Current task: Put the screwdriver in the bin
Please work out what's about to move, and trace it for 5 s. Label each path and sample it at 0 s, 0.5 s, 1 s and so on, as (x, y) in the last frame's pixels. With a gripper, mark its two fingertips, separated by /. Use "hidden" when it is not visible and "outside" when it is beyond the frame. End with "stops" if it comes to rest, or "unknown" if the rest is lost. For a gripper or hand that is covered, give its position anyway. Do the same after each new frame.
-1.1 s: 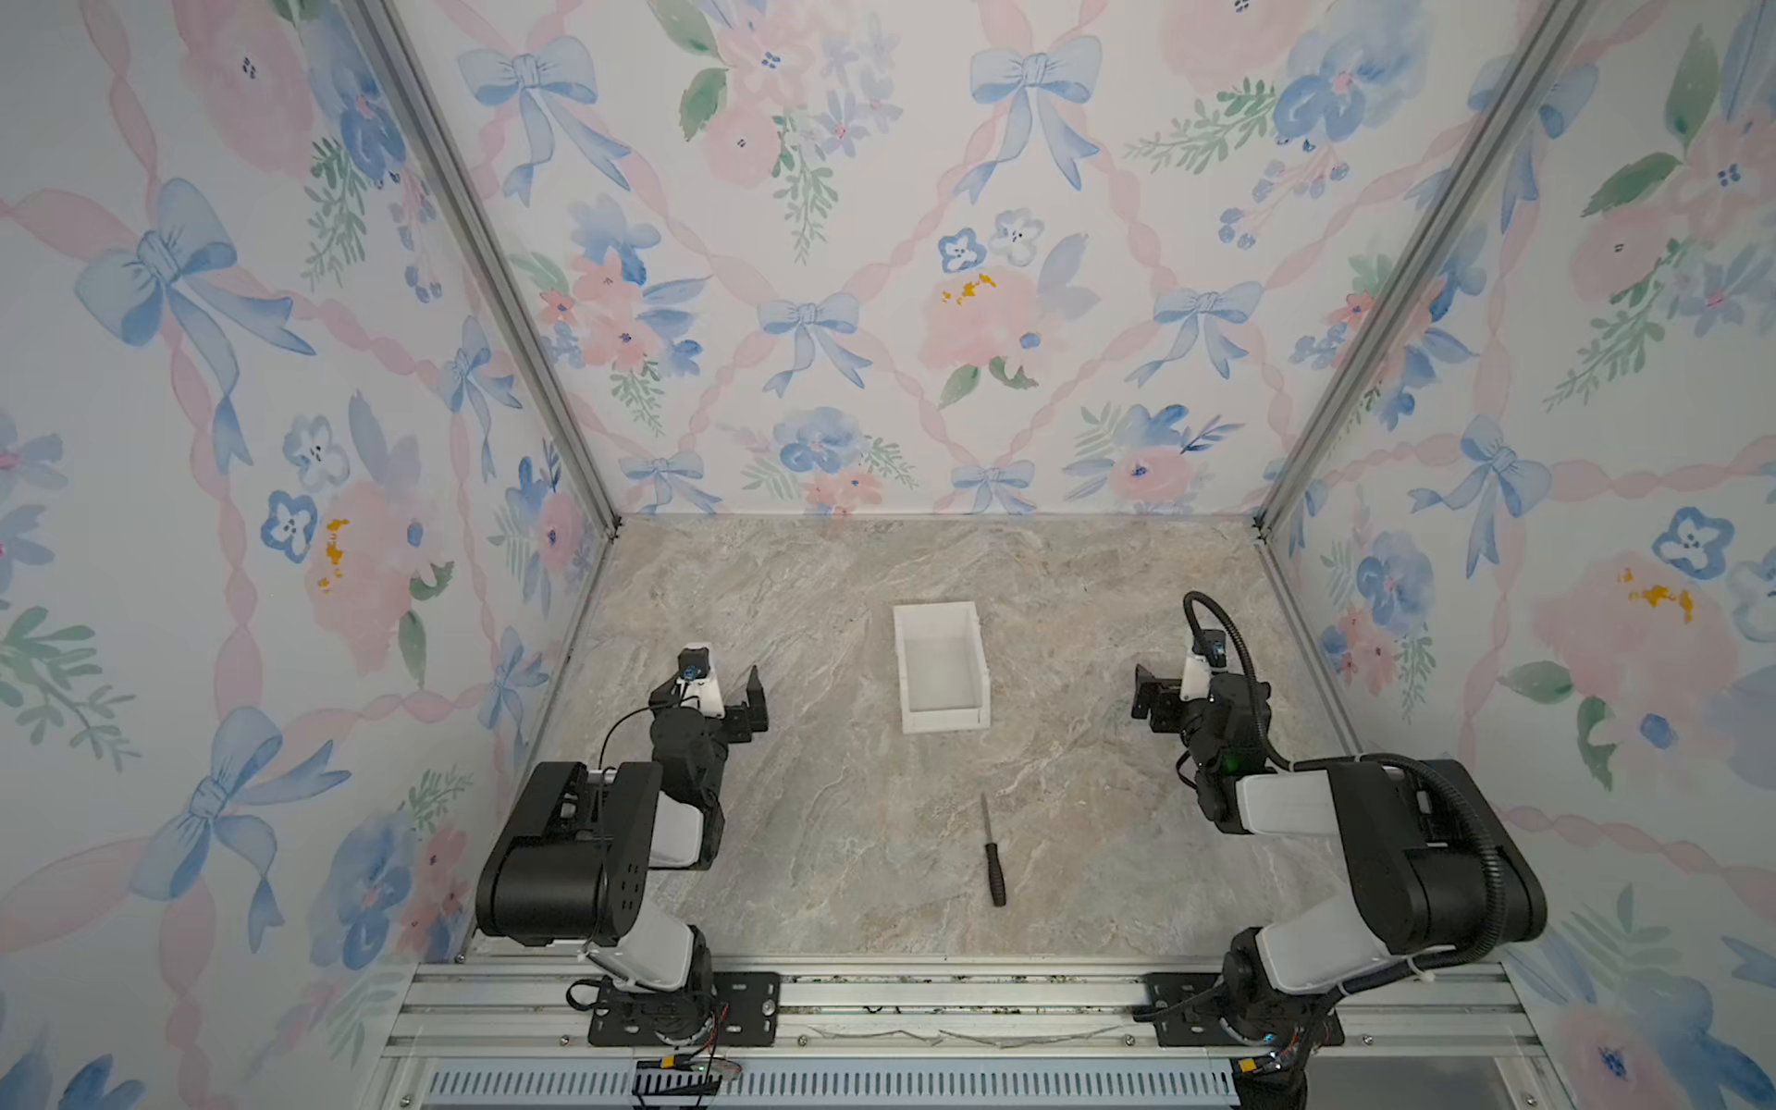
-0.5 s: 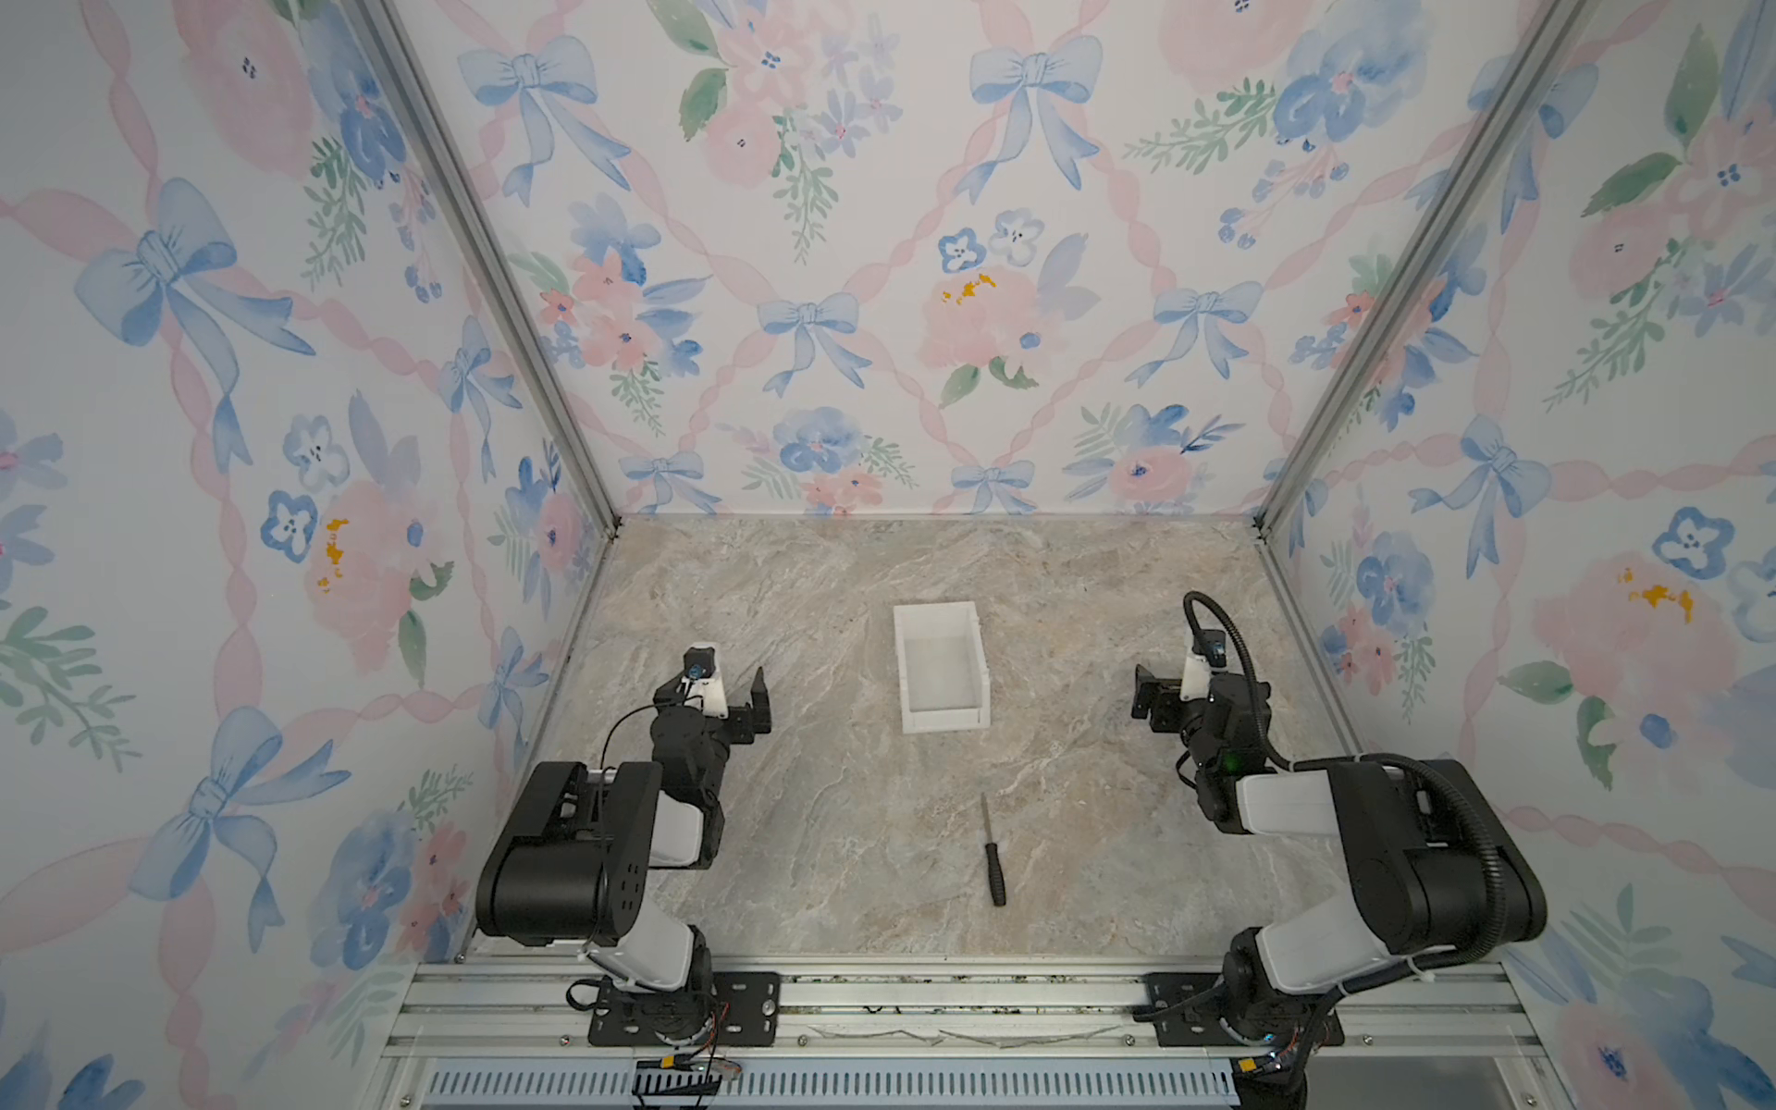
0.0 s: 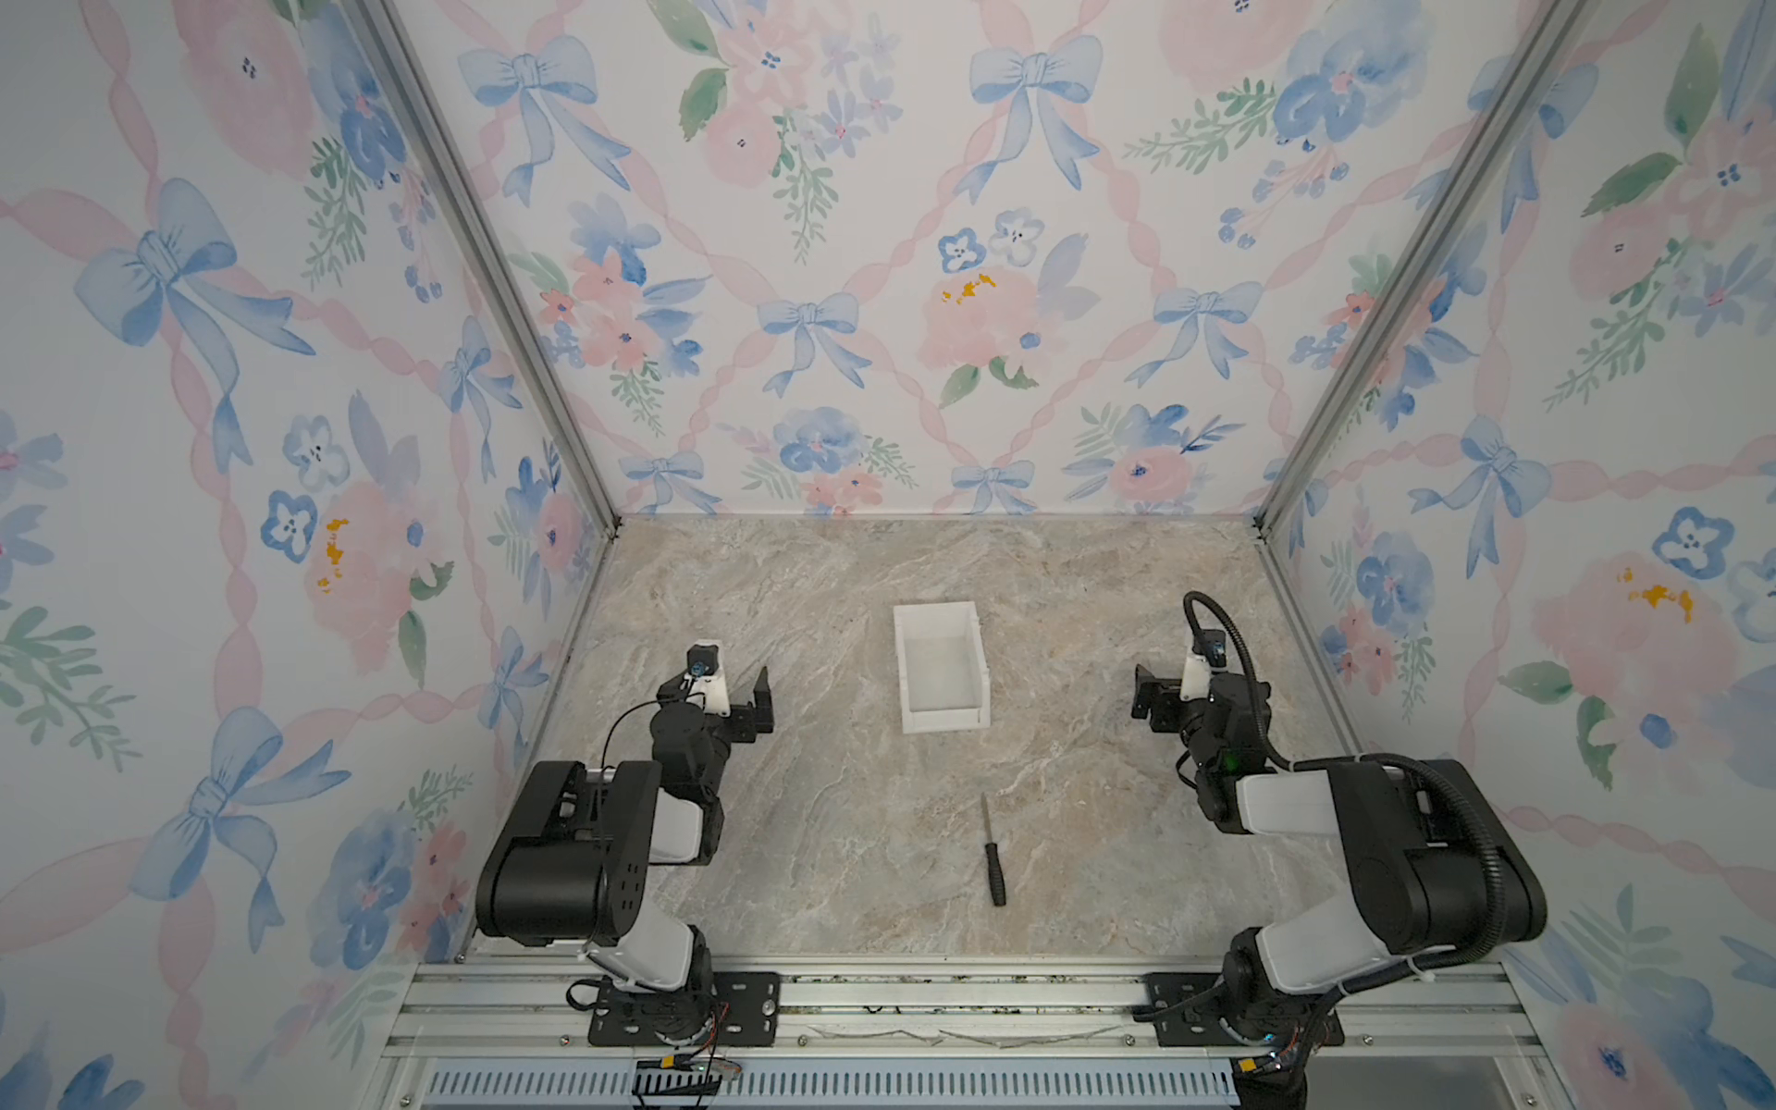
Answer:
black-handled screwdriver: (993, 855) (993, 855) (993, 855) (993, 855) hidden hidden hidden hidden (949, 672) (941, 666) (933, 662)
left gripper: (766, 666)/(710, 666) (779, 655)/(725, 651) (792, 644)/(740, 636) (805, 633)/(755, 622) (803, 643)/(753, 630) (801, 645)/(751, 632) (800, 642)/(750, 630) (805, 648)/(755, 634) stops
right gripper: (1138, 663)/(1193, 666) (1085, 730)/(1135, 736) (1032, 796)/(1077, 807) (980, 863)/(1018, 877) (980, 871)/(1008, 879) (982, 873)/(1005, 878) (987, 872)/(1005, 875) (972, 800)/(989, 800) (953, 712)/(970, 707) (941, 690)/(957, 684) (932, 686)/(950, 680)

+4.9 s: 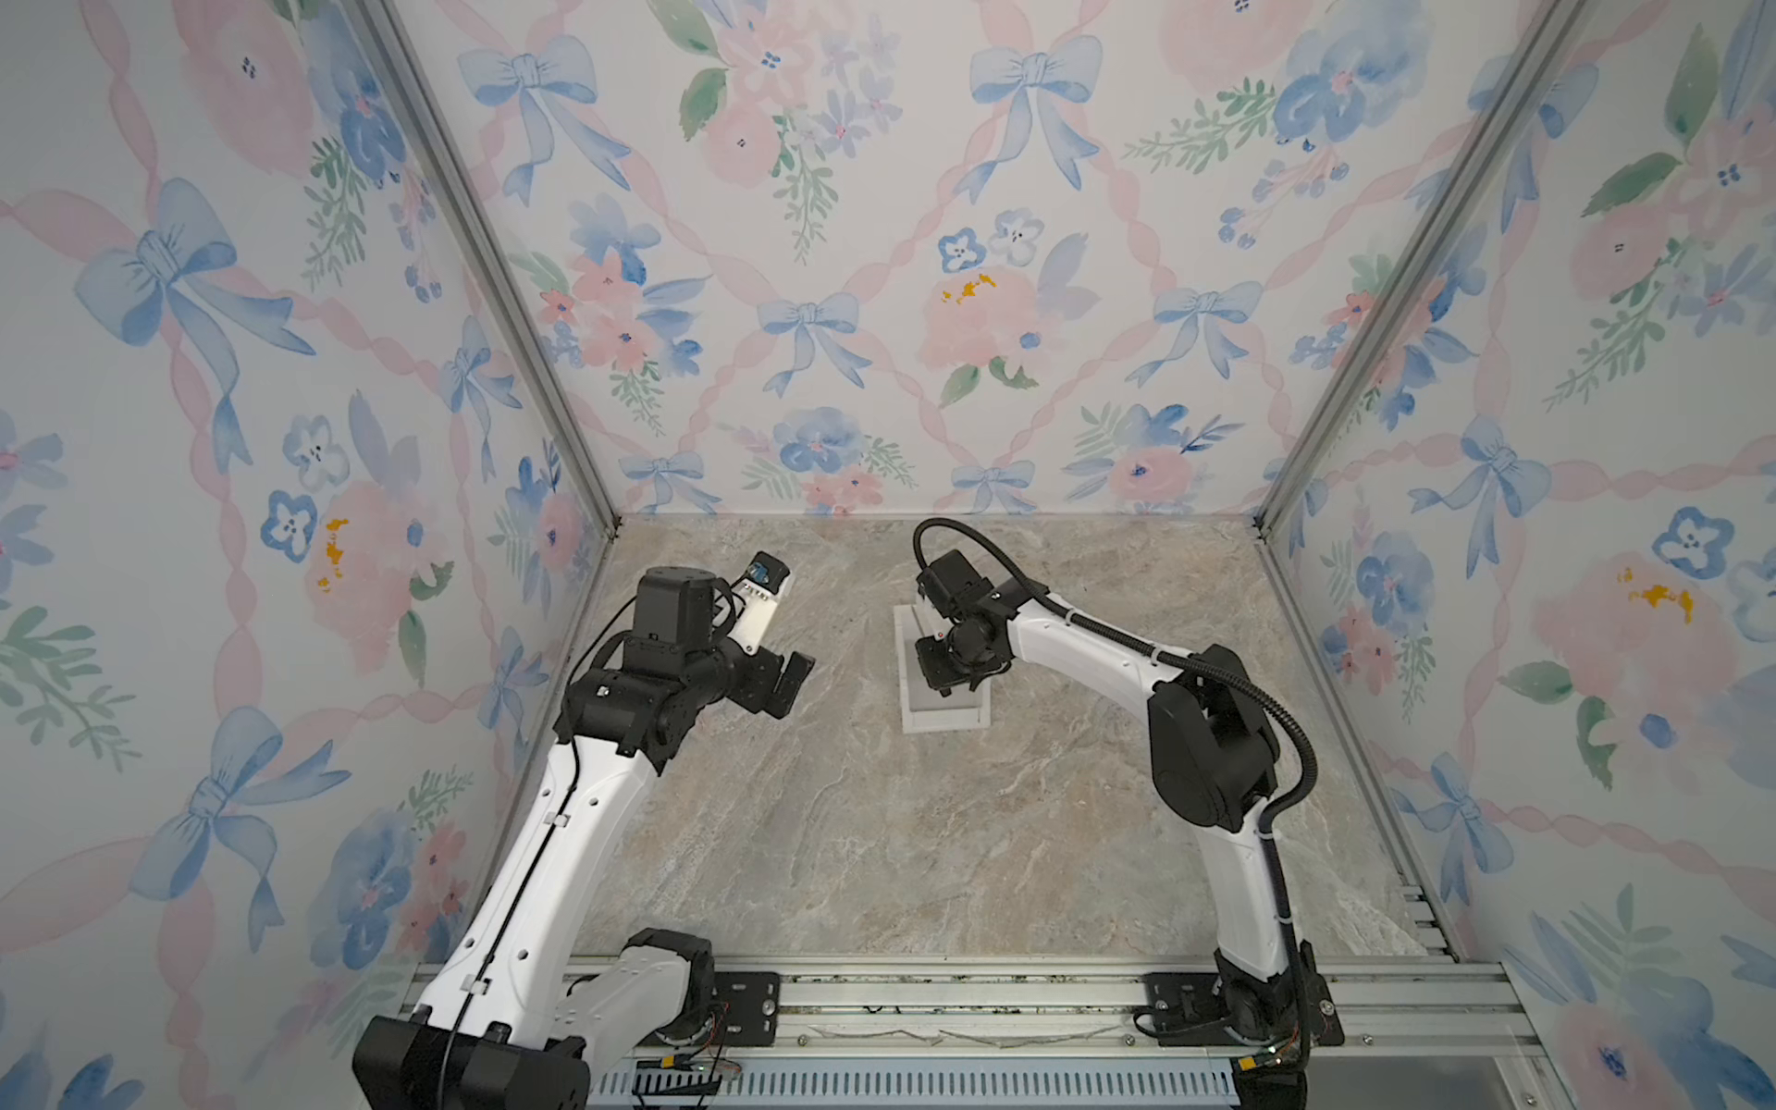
left gripper: (813, 658)/(763, 641) (814, 659)/(764, 642) (815, 660)/(766, 643) (817, 662)/(768, 644) (810, 662)/(759, 649) (775, 659)/(720, 655) (750, 664)/(694, 666) (747, 669)/(692, 672) (749, 669)/(693, 672) stops
right gripper: (932, 685)/(949, 680) (932, 687)/(954, 681) (932, 688)/(958, 682) (947, 635)/(980, 628) (1047, 624)/(1092, 624) (1159, 659)/(1209, 672) (1183, 677)/(1236, 687) (1166, 677)/(1222, 682) (1154, 671)/(1209, 675) (1144, 661)/(1199, 665) (1141, 658)/(1196, 660)

